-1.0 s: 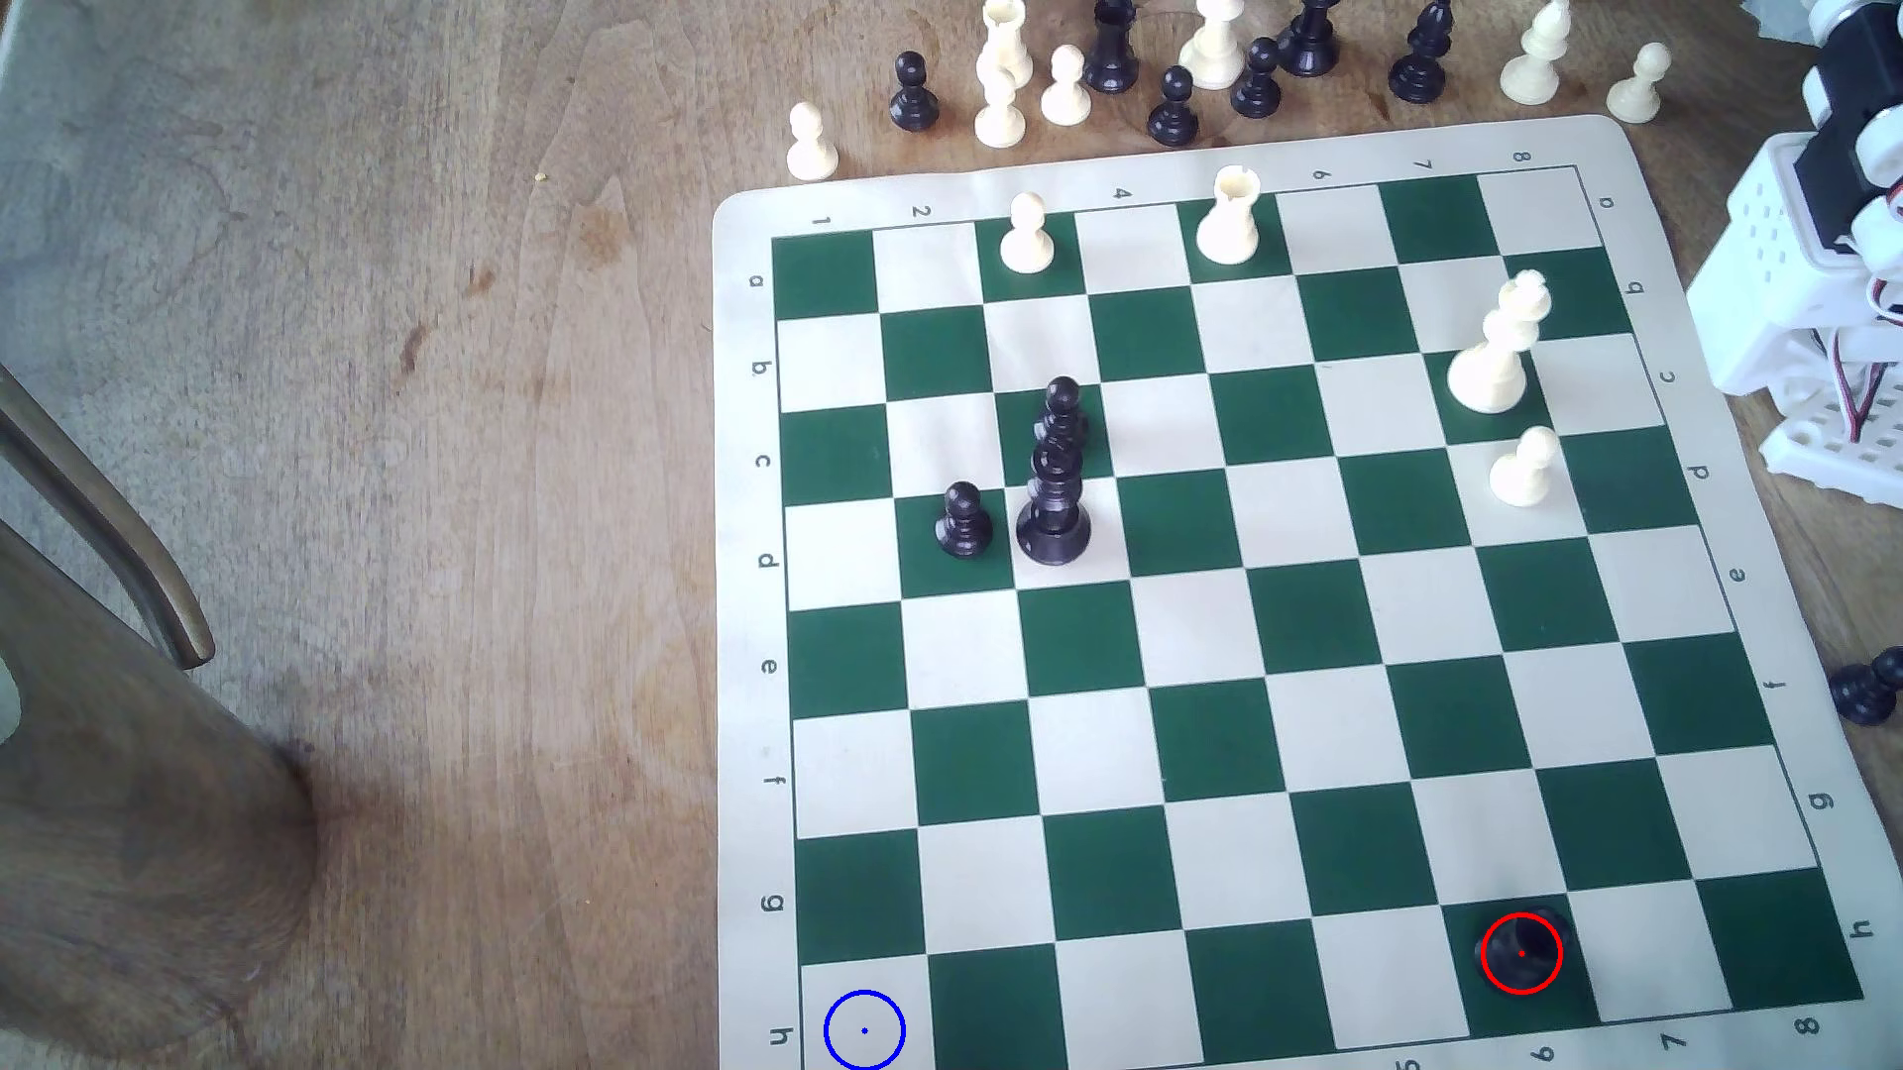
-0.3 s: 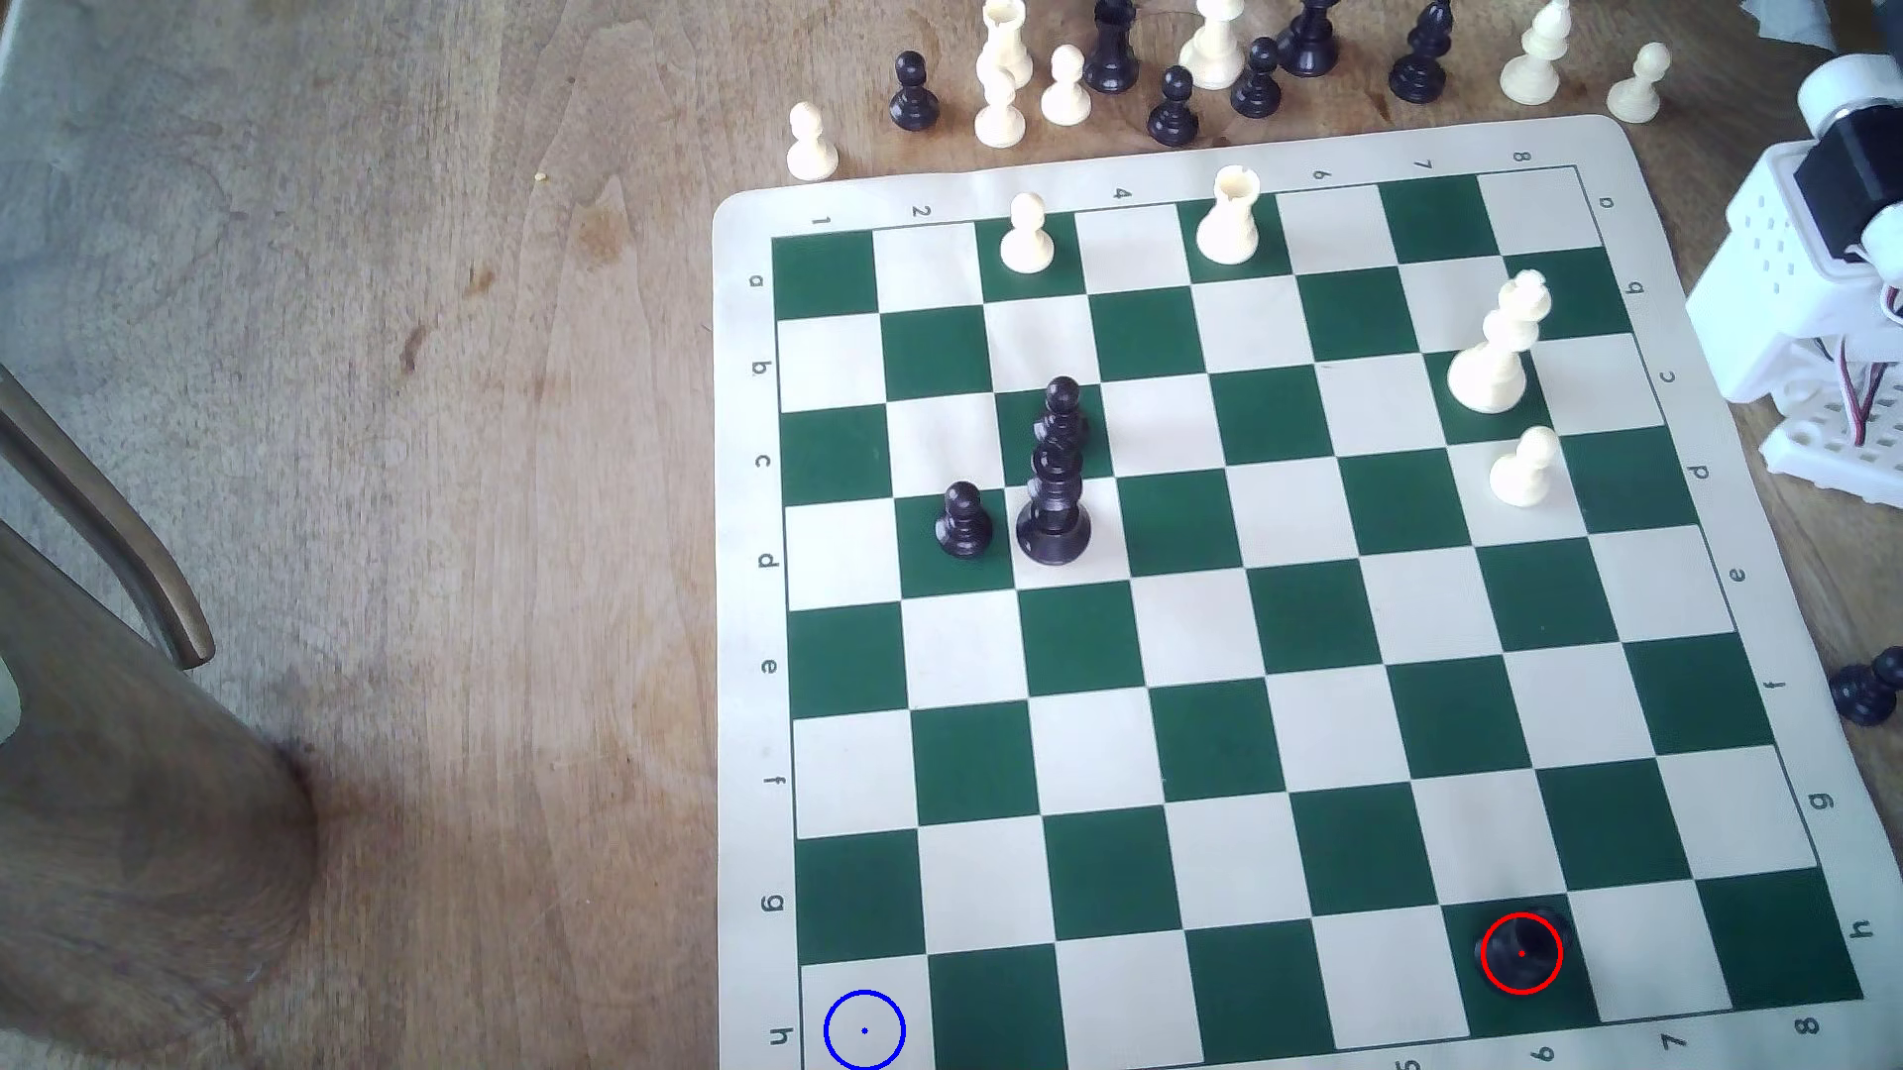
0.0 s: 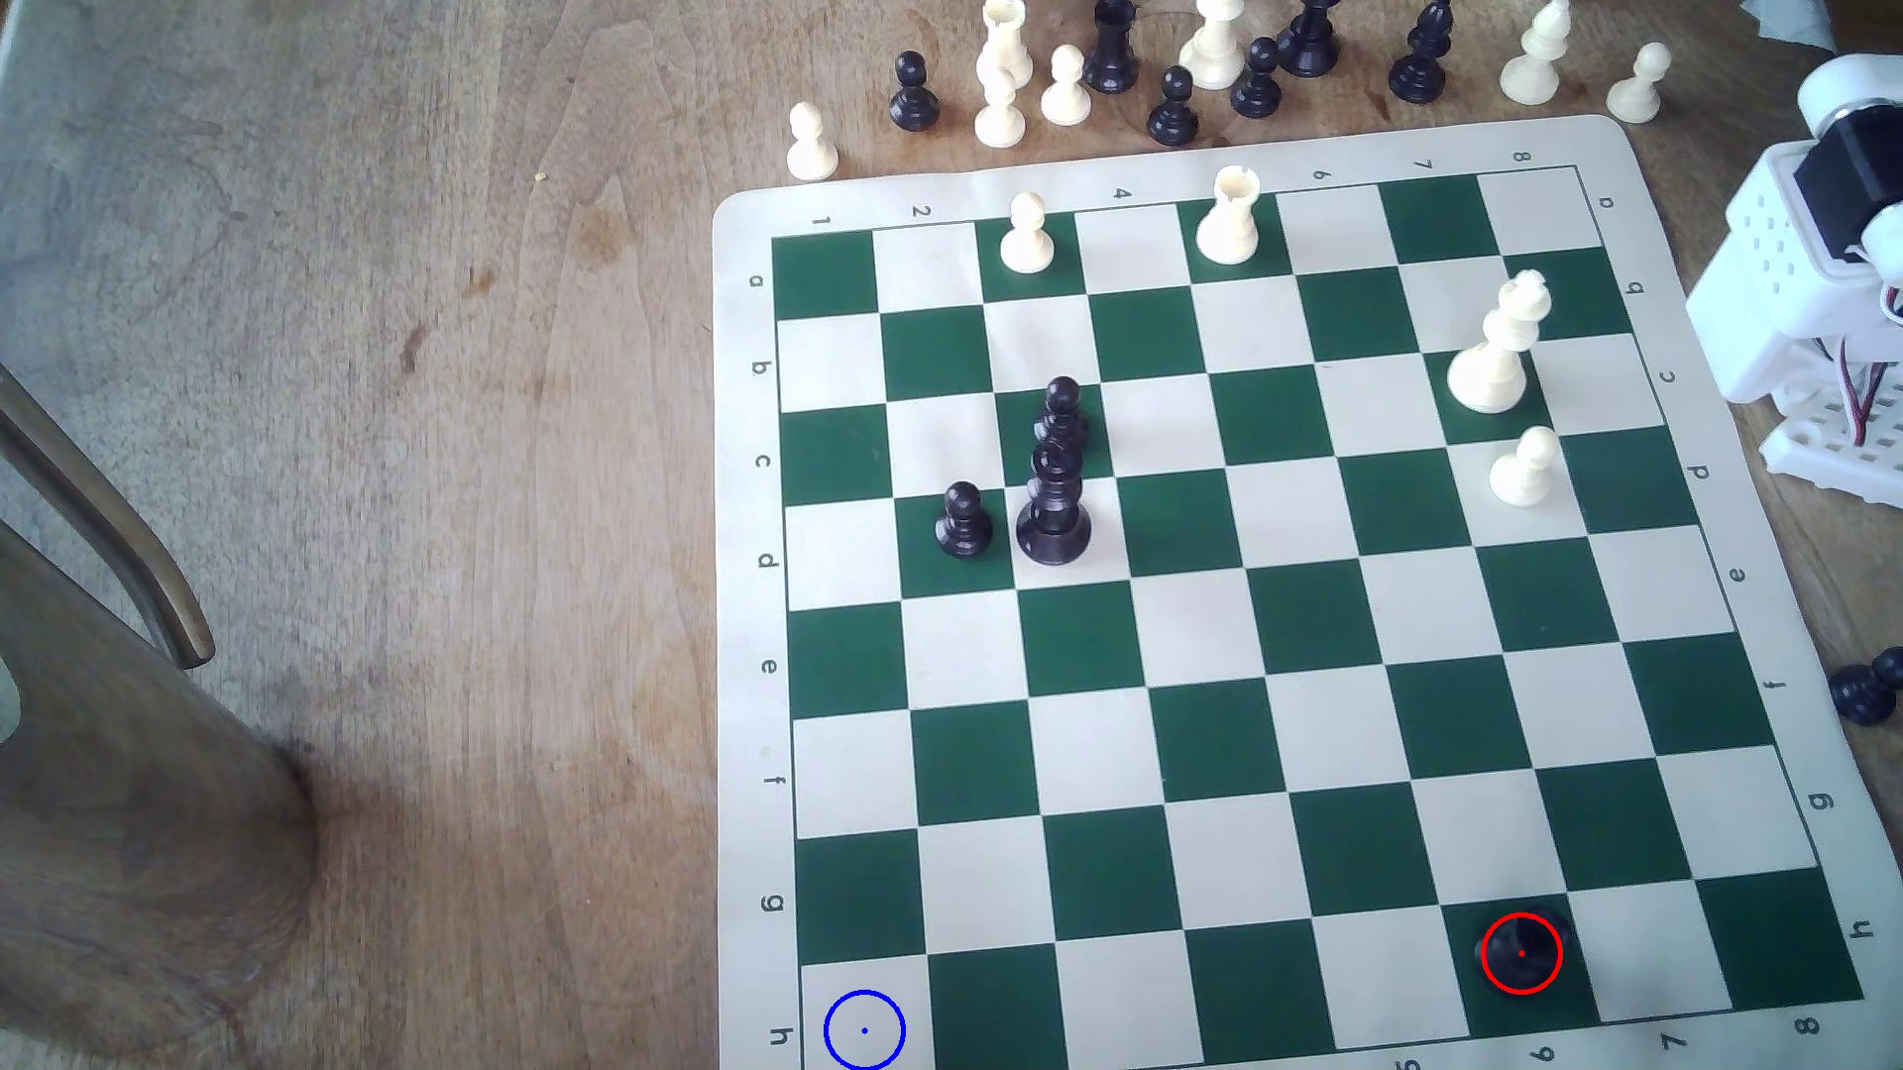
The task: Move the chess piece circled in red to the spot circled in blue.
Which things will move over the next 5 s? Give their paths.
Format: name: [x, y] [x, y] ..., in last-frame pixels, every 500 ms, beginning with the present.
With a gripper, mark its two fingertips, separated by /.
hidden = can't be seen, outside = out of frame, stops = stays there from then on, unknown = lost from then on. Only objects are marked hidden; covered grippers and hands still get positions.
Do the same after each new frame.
gripper: outside outside [1459, 359]/[1458, 358] [1456, 637]/[1442, 596] [1598, 818]/[1537, 730] [1529, 848]/[1479, 761] [1538, 891]/[1488, 802] [1531, 928]/[1487, 850] [1532, 939]/[1494, 868] [1533, 939]/[1496, 872] [1530, 946]/[1497, 887]

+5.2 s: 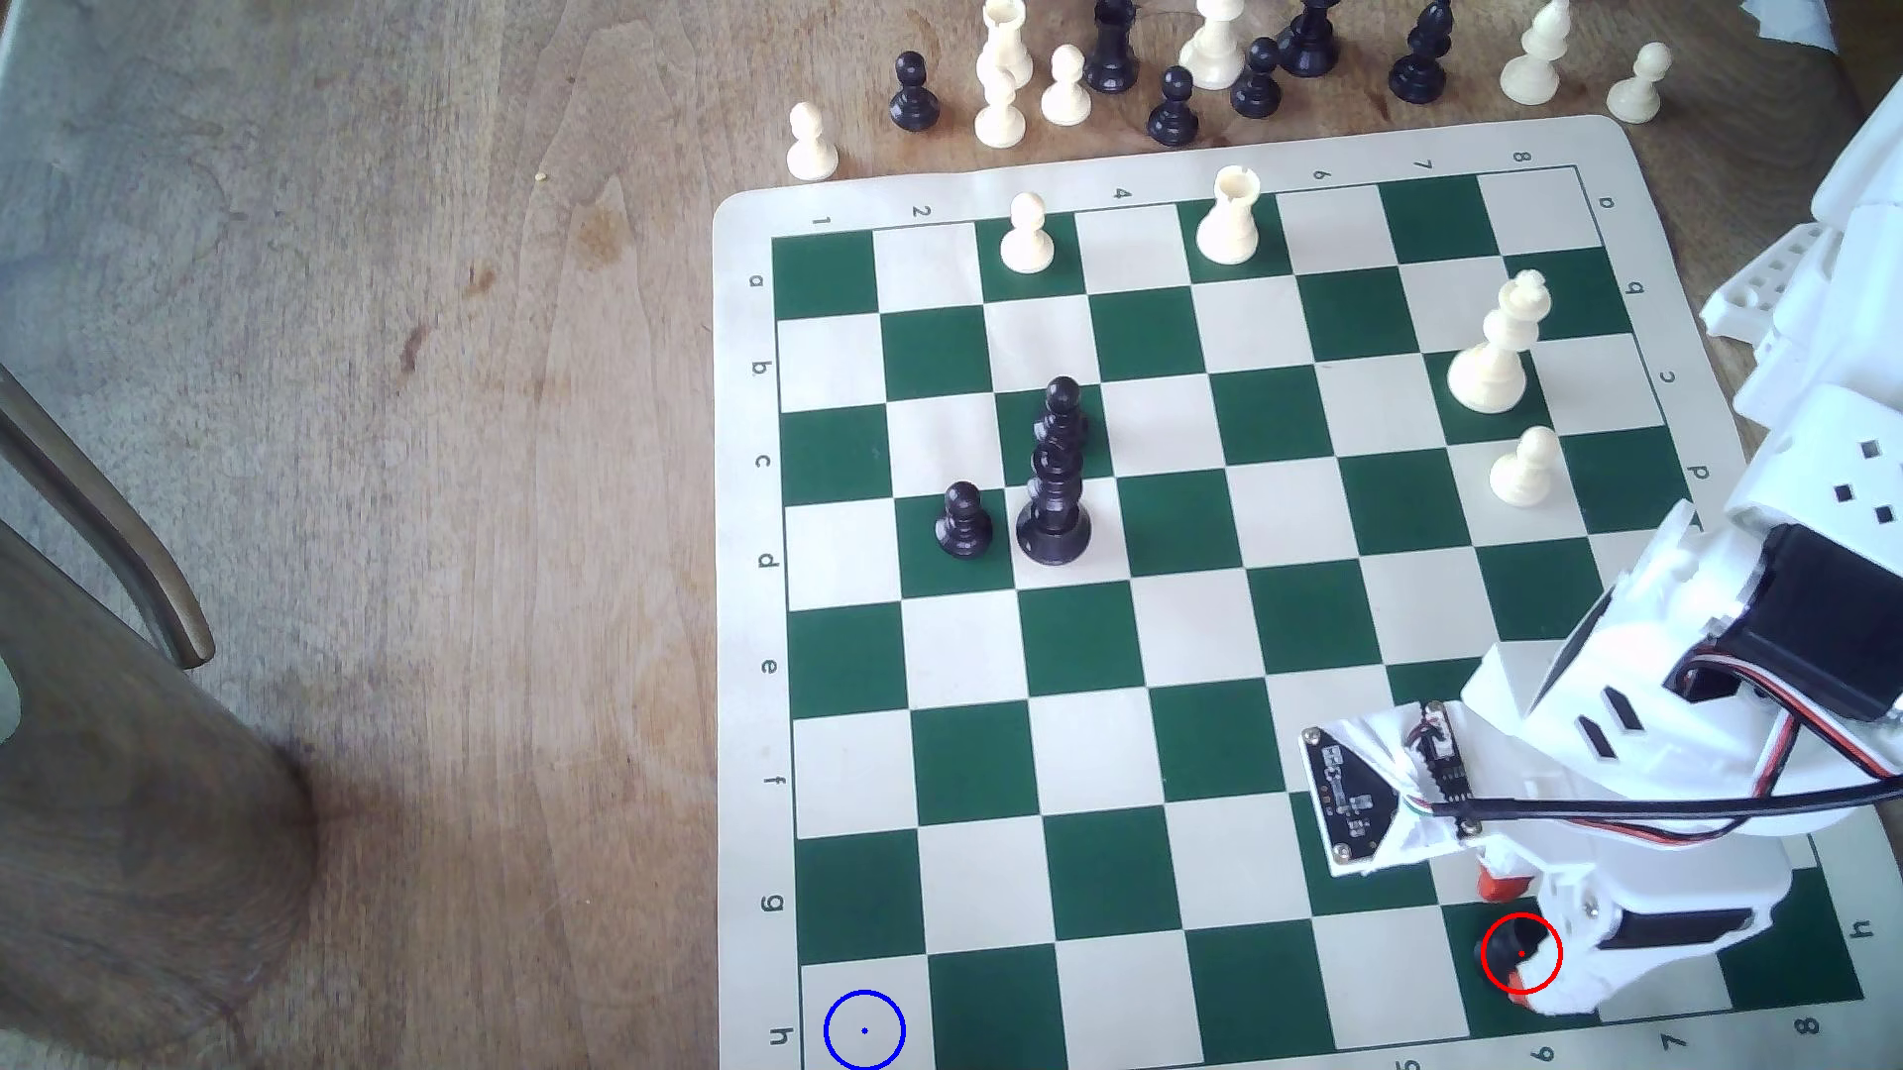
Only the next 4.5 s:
black chess piece: [1519, 951] [1505, 927] [1490, 874] [1302, 722] [1038, 930] [975, 953] [912, 976] [873, 994] [871, 1004] [868, 1014]
gripper: [1526, 951]/[1498, 899] [1516, 953]/[1504, 930] [1501, 906]/[1489, 886] [1314, 746]/[1304, 725] [1059, 935]/[1050, 913] [899, 987]/[892, 966] [875, 983]/[869, 962] [898, 994]/[890, 973] [899, 1003]/[883, 953] [899, 1006]/[869, 913]

